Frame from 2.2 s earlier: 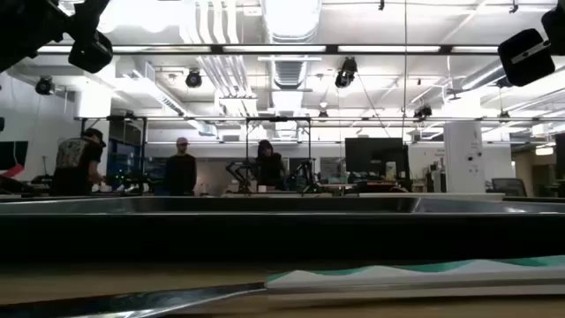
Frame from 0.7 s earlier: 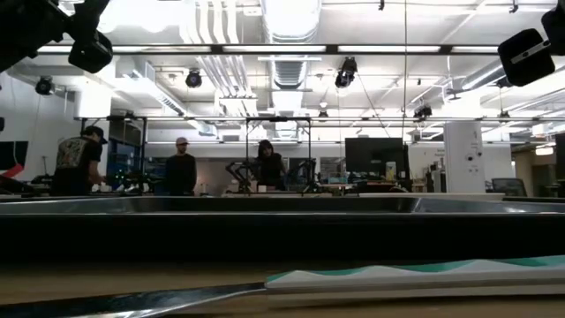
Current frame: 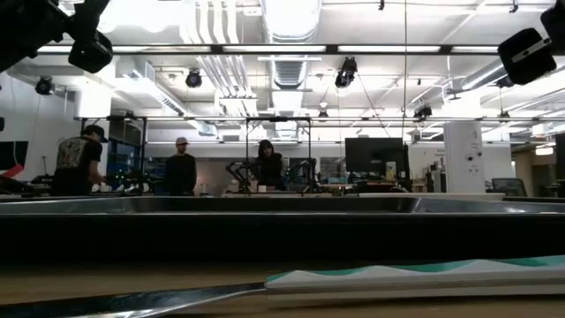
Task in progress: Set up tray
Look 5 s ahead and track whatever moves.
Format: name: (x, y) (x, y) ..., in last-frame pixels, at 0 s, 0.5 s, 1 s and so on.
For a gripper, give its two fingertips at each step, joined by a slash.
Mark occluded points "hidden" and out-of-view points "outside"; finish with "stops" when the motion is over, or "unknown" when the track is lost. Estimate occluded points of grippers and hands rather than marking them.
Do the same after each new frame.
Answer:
robot's left gripper: outside outside (123, 0)/outside (147, 60)/(137, 45) (192, 3)/outside outside outside outside outside outside outside
robot's right gripper: outside (477, 29)/(469, 40) (465, 41)/(460, 52) (457, 83)/(456, 93) outside outside outside outside outside outside outside

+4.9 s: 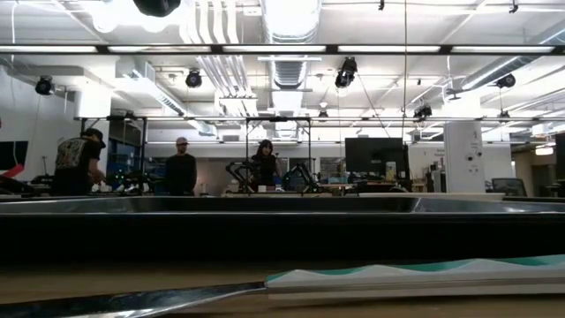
beige mug: hidden hidden hidden hidden hidden hidden (247, 62) (242, 63) (247, 66) (259, 55) (256, 44)
robot's left gripper: outside outside outside outside outside outside (219, 24)/(226, 16) (226, 37)/(235, 31) (225, 38)/(231, 35) (226, 29)/(219, 29) outside/(226, 0)
robot's right gripper: outside outside outside outside (482, 45)/(482, 45) (309, 63)/(309, 63) (265, 60)/(265, 60) (260, 55)/(260, 55) (259, 54)/(259, 54) (265, 49)/(265, 49) (260, 45)/(261, 45)

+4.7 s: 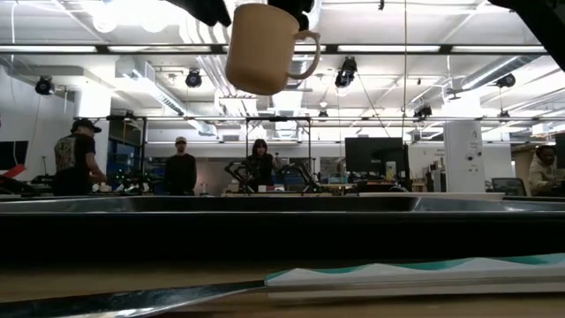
beige mug: (264, 49) (252, 41) (249, 36) (246, 48) (242, 52) (249, 48) (249, 43) (224, 69) (187, 112) (170, 137) (164, 153)
robot's left gripper: (229, 21)/(220, 22) outside outside outside/(219, 6) (227, 23)/(212, 30) (225, 20)/(222, 22) (230, 11)/(230, 11) (198, 45)/(198, 45) (171, 89)/(171, 89) (166, 119)/(166, 119) (165, 147)/(165, 147)
robot's right gripper: (264, 48)/(264, 48) (252, 38)/(252, 38) (251, 38)/(251, 38) (252, 53)/(252, 53) (247, 54)/(247, 55) (240, 47)/(240, 47) outside/(242, 11) outside (388, 2)/(392, 7) (423, 41)/(426, 53) (410, 13)/(411, 28)

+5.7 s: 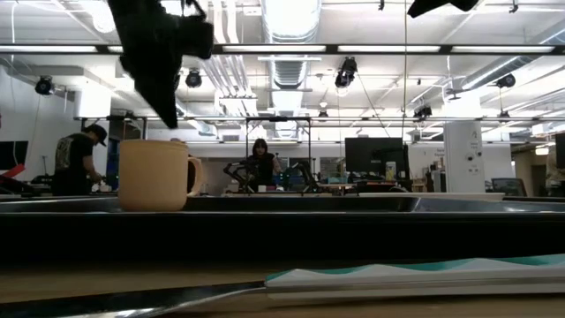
beige mug: (156, 176) (156, 176) (156, 176) (156, 176) (142, 175) (142, 175) (141, 175) (140, 175) (138, 175) (135, 175) (132, 174)
robot's left gripper: (179, 125)/(180, 123) (208, 113)/(206, 112) (234, 134)/(234, 134) (211, 169)/(211, 169) (183, 181)/(183, 181) (165, 166)/(165, 166) (178, 147)/(178, 147) (138, 178)/(138, 178) (125, 159)/(125, 159) (116, 161)/(116, 161) (102, 153)/(102, 153)
robot's right gripper: (408, 0)/(409, 16) outside/(405, 15) outside/(398, 8) outside outside outside outside outside outside stops

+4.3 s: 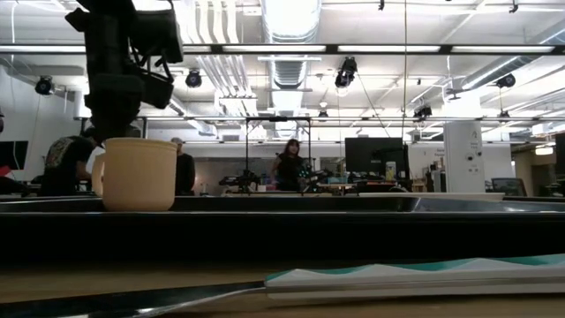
robot's left gripper: (123, 161)/(123, 161) (104, 157)/(104, 157) (126, 109)/(126, 109) (129, 86)/(129, 86) (101, 147)/(101, 147) (117, 171)/(117, 171) (145, 174)/(145, 174) (216, 54)/(216, 54) outside outside outside
robot's right gripper: outside outside outside outside outside outside outside outside (450, 46)/(464, 52) (482, 126)/(506, 124) (437, 138)/(453, 140)

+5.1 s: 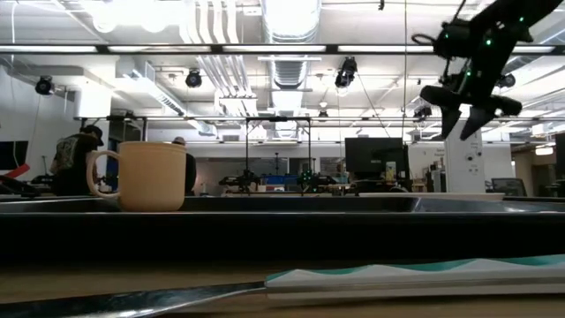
white plate: (431, 198) (431, 198) (431, 198) (431, 198) (428, 192) (422, 153) hidden hidden hidden (260, 32) (262, 120)
robot's right gripper: (439, 141)/(455, 142) (477, 163)/(495, 162) (489, 187)/(509, 187) (496, 203)/(513, 203) (496, 202)/(497, 202) (481, 138)/(481, 138) (461, 43)/(461, 43) outside outside (325, 62)/(325, 62) (332, 141)/(332, 141)

